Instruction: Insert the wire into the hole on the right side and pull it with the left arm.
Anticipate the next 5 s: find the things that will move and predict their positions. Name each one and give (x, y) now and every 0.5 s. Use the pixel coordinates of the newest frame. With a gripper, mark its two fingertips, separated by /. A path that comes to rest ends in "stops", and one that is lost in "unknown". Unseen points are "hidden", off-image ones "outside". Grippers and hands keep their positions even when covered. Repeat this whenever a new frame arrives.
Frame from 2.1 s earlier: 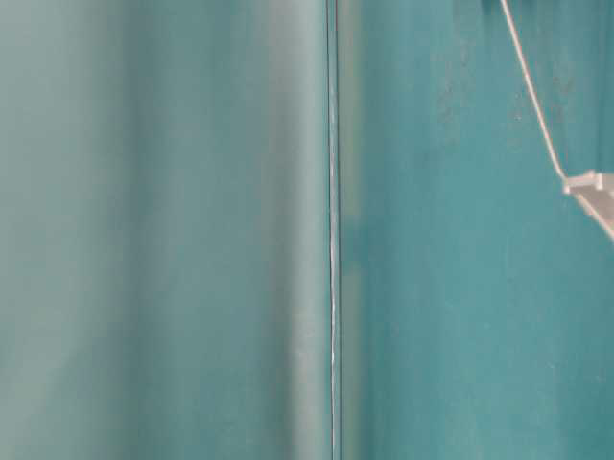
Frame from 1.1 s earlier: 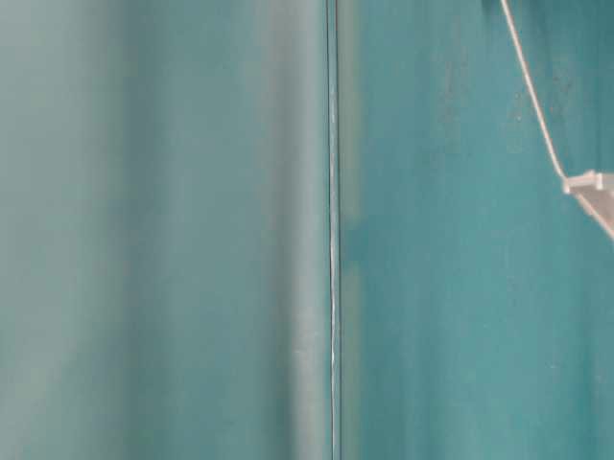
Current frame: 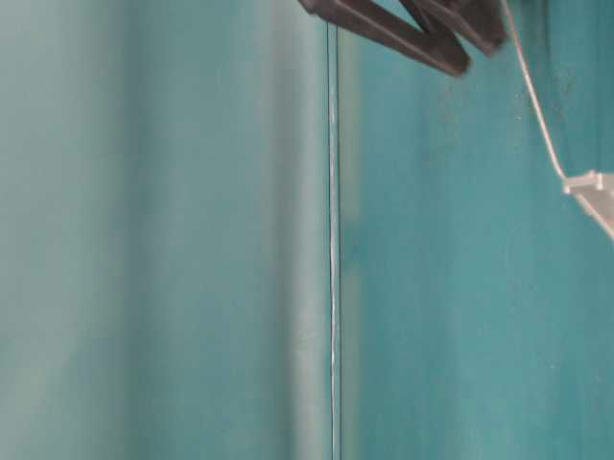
thin white wire: (537, 107) (535, 115) (532, 122) (531, 125) (452, 96) (368, 71) (309, 58) (328, 18) (396, 17) (481, 31) (565, 46)
right gripper: (461, 70)/(496, 48) (490, 101)/(515, 84) (518, 131)/(534, 120) (529, 143)/(541, 135) (446, 121)/(459, 111) (359, 76)/(371, 65) (300, 24)/(311, 15) outside outside outside outside
left gripper: outside outside outside outside outside outside outside (330, 445)/(369, 458) (420, 370)/(466, 408) (490, 328)/(545, 372) (550, 296)/(612, 343)

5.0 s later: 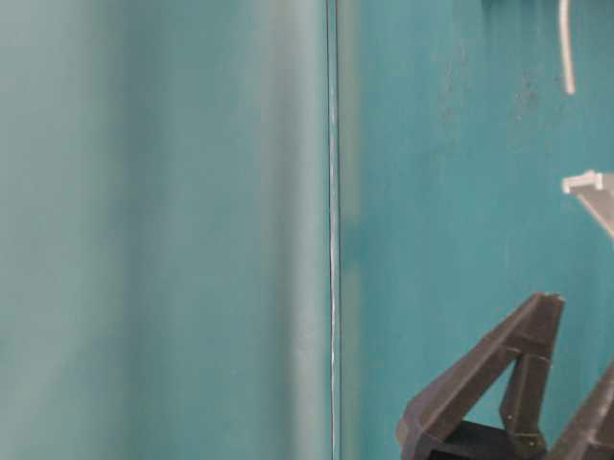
thin white wire: (565, 46) (581, 54) (597, 62) (598, 69) (605, 82) (605, 88) (603, 112) (607, 151) (610, 190) (605, 209) (603, 230)
right gripper: outside outside (597, 8)/(610, 4) (593, 11)/(607, 7) (599, 22)/(611, 17) (600, 32)/(612, 27) (600, 56)/(612, 52) (605, 90)/(612, 85) (609, 124)/(612, 119) (604, 151)/(612, 148) (603, 174)/(612, 170)
left gripper: (550, 296)/(612, 343) (569, 280)/(612, 337) (588, 263)/(612, 330) (595, 257)/(612, 328) (595, 256)/(612, 327) (595, 256)/(612, 327) (597, 256)/(612, 328) (598, 256)/(612, 329) (599, 256)/(612, 330) stops

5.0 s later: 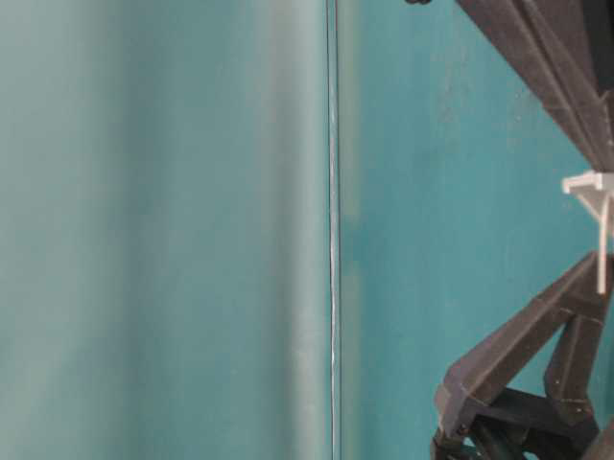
thin white wire: (603, 230) (603, 232) (603, 232) (603, 232) hidden hidden (611, 129) (598, 203) (581, 312) (585, 326) (588, 326)
right gripper: (603, 173)/(612, 170) (602, 174)/(612, 171) (602, 174)/(612, 171) (602, 174)/(612, 171) (602, 174)/(612, 171) (602, 174)/(612, 171) (549, 156)/(612, 146) (538, 144)/(612, 134) (545, 142)/(612, 132) stops
left gripper: (603, 254)/(612, 334) (598, 255)/(612, 328) (576, 243)/(612, 312) (585, 235)/(612, 308) (612, 259)/(612, 264) (612, 259)/(612, 264) (612, 261)/(612, 266) (596, 329)/(604, 337) (572, 425)/(590, 434) outside outside

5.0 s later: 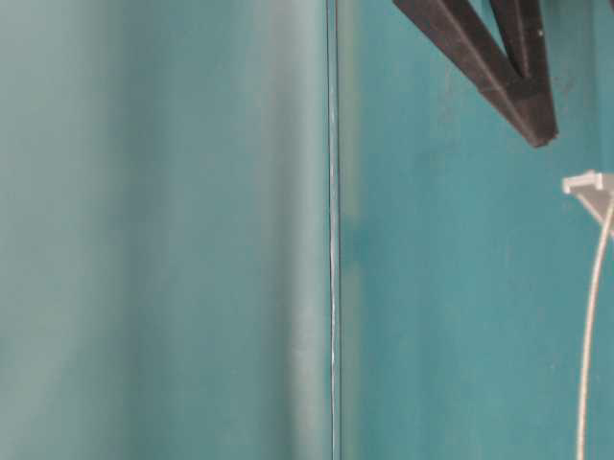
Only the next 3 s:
thin white wire: (588, 326) (594, 326) (577, 326) stops
right gripper: (546, 142)/(612, 130) (546, 142)/(612, 130) (546, 142)/(612, 130) (545, 142)/(612, 130) (508, 134)/(584, 124) (462, 124)/(547, 115) (426, 116)/(518, 108)

